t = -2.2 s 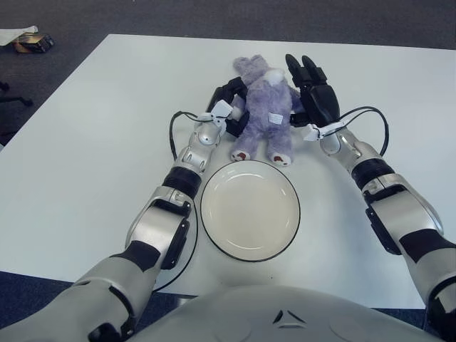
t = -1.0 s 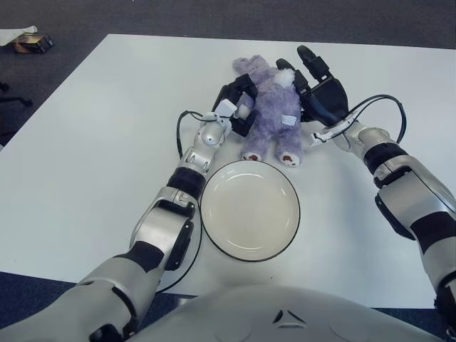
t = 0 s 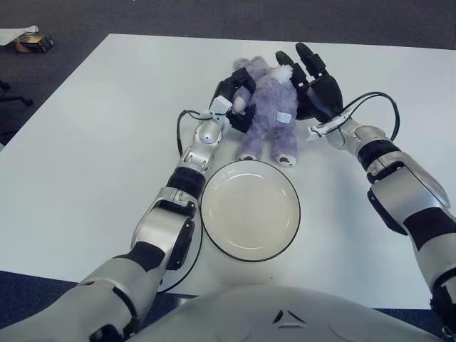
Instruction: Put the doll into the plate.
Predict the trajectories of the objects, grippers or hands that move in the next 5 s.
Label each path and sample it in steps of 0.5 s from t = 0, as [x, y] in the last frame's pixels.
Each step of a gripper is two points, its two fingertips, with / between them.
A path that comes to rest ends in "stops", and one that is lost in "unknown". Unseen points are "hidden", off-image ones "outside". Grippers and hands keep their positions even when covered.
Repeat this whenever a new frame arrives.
purple plush rabbit: [269, 108] [270, 108] [271, 107] [272, 105] [272, 105] [276, 100] [281, 94] [285, 85] [288, 78] [281, 77] [282, 79]
left gripper: [254, 106]/[254, 88] [255, 106]/[255, 89] [257, 105]/[257, 87] [258, 104]/[258, 86] [256, 104]/[257, 88] [250, 94]/[252, 66] [244, 80]/[247, 37] [228, 76]/[209, 0] [193, 67]/[157, 0] [204, 86]/[177, 24] [211, 98]/[194, 39]
right gripper: [292, 114]/[277, 52] [293, 117]/[280, 67] [294, 120]/[289, 71] [294, 120]/[291, 72] [294, 120]/[291, 73] [296, 119]/[295, 77] [299, 117]/[298, 82] [300, 111]/[299, 87] [301, 105]/[295, 90] [296, 100]/[288, 104] [290, 101]/[285, 117]

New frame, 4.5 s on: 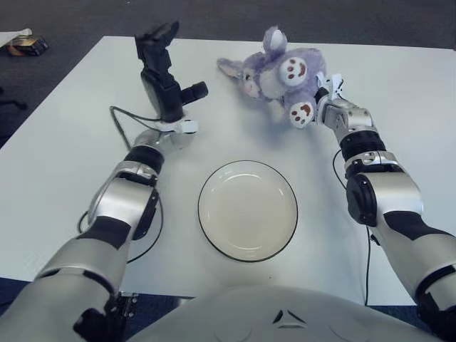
purple plush rabbit: [281, 77] [282, 79] [282, 80] [284, 80] [284, 78] [284, 77] [286, 73] [288, 70] [290, 69] [293, 69] [295, 69]
left gripper: [204, 86]/[177, 24] [211, 98]/[194, 39] [217, 110]/[211, 55] [218, 113]/[214, 55] [224, 110]/[222, 49] [238, 120]/[244, 47] [247, 126]/[257, 49] [255, 133]/[264, 60] [259, 132]/[262, 62] [259, 126]/[254, 56] [259, 120]/[245, 50]
right gripper: [296, 100]/[288, 104] [290, 101]/[285, 117] [284, 103]/[281, 130] [284, 103]/[281, 135] [283, 103]/[279, 135] [284, 100]/[281, 133] [285, 96]/[280, 131] [286, 92]/[279, 128] [287, 90]/[280, 126] [289, 92]/[281, 127] [291, 94]/[282, 128]

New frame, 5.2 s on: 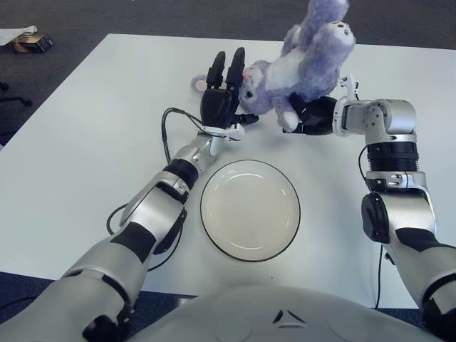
purple plush rabbit: [296, 69] [301, 72] [305, 74] [307, 74] [304, 76] [299, 78] [291, 81] [281, 82] [268, 81] [256, 80] [245, 75]
left gripper: [259, 118]/[242, 48] [261, 117]/[248, 46] [264, 117]/[254, 45] [270, 120]/[265, 46] [274, 124]/[280, 58] [275, 127]/[285, 71] [271, 125]/[277, 79] [262, 120]/[268, 80] [251, 117]/[256, 78] [240, 113]/[245, 77] [231, 106]/[235, 71]
right gripper: [292, 95]/[283, 129] [292, 98]/[283, 134] [291, 101]/[284, 139] [293, 99]/[284, 140] [294, 102]/[285, 142] [293, 105]/[286, 144] [294, 106]/[285, 145] [298, 108]/[287, 146] [305, 111]/[293, 147] [312, 115]/[299, 148] [313, 118]/[302, 151]

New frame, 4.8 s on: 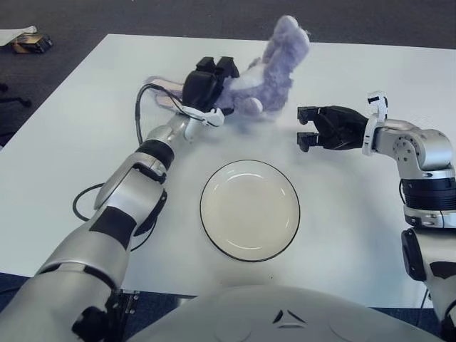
purple plush rabbit: [248, 80] [242, 67] [237, 67] [234, 75] [231, 82] [228, 90] [229, 99] [233, 112] [242, 128] [249, 142] [251, 150]
left gripper: [234, 110]/[238, 76] [228, 100]/[230, 64] [221, 101]/[224, 63] [214, 109]/[219, 70] [206, 117]/[214, 77] [198, 126]/[210, 85] [194, 134]/[208, 93] [194, 144]/[211, 104] [202, 153]/[220, 117] [208, 162]/[229, 129] [208, 165]/[232, 134]
right gripper: [316, 117]/[302, 149] [310, 120]/[302, 153] [305, 121]/[301, 154] [302, 120]/[299, 152] [298, 119]/[297, 151] [299, 115]/[297, 148] [302, 108]/[301, 139] [305, 104]/[307, 135] [307, 103]/[308, 132] stops

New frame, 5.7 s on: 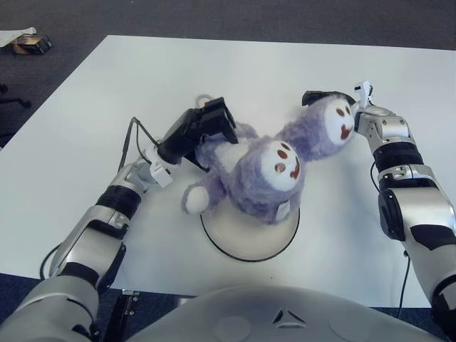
purple plush rabbit: [254, 161] [251, 163] [253, 163] [258, 163] [264, 163] [264, 162] [263, 163] [258, 164] [259, 167] [264, 173] [257, 168]
left gripper: [209, 170]/[236, 143] [199, 170]/[231, 137] [195, 168]/[232, 139] [201, 174]/[237, 141] [207, 181]/[243, 141] [207, 181]/[249, 138] [204, 182]/[250, 138] [188, 185]/[234, 138] [187, 192]/[227, 151] [197, 202]/[227, 172] [186, 175]/[211, 137]

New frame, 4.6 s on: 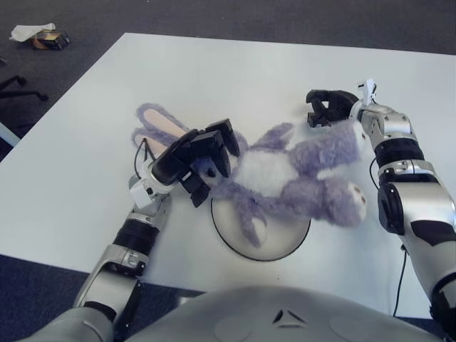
purple plush rabbit: [265, 175] [254, 165] [258, 160] [259, 152] [256, 143] stops
left gripper: [199, 204]/[227, 176] [182, 168]/[206, 125] [117, 100]/[175, 58] [87, 66]/[160, 20] [78, 56]/[147, 8] [61, 49]/[125, 7] [62, 37]/[119, 7] [135, 59]/[159, 29] [186, 110]/[203, 56] [198, 133]/[217, 68] [203, 146]/[225, 77]

